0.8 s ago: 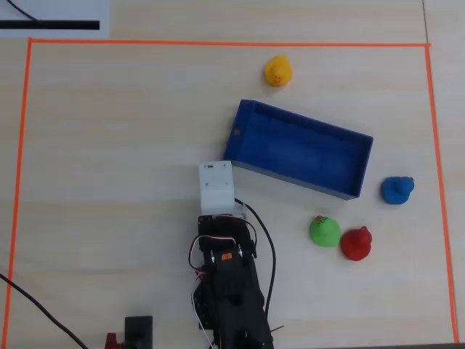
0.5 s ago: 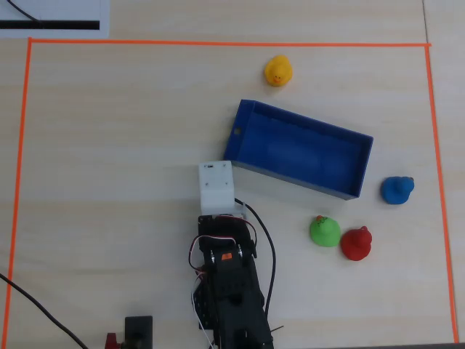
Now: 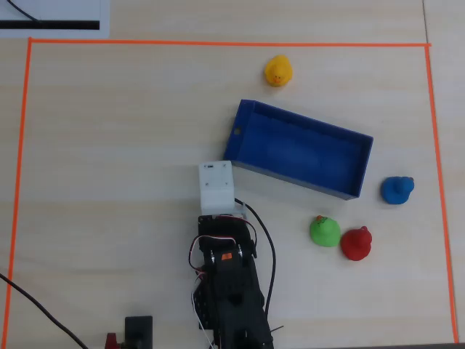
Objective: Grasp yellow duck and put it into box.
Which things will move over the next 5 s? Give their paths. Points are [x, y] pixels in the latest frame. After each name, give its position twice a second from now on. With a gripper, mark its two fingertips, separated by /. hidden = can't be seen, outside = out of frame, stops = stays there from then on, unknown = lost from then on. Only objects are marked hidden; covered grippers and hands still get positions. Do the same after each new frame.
gripper: [219, 218]/[214, 218] [219, 218]/[214, 218] [219, 218]/[212, 218] [219, 217]/[208, 218] [230, 206]/[230, 206] [235, 109]/[235, 109] [245, 59]/[245, 59] [285, 75]/[257, 68] [284, 73]/[254, 66] [292, 77]/[263, 68] [291, 75]/[269, 68]

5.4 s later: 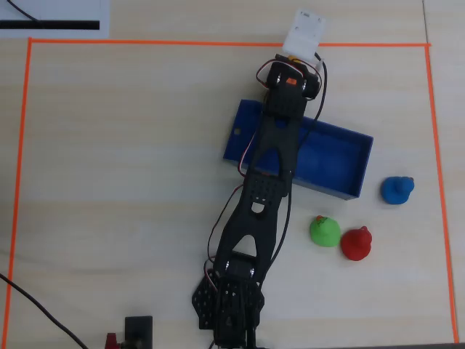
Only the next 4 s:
yellow rubber duck: [288, 71] [307, 65] hidden hidden hidden hidden [302, 166] stops
gripper: [291, 73]/[288, 71] [311, 73]/[307, 70] [298, 162]/[295, 159] [307, 166]/[294, 152] [322, 149]/[319, 145] [243, 146]/[243, 146] [216, 206]/[216, 206] [220, 218]/[220, 218] [221, 217]/[220, 217]

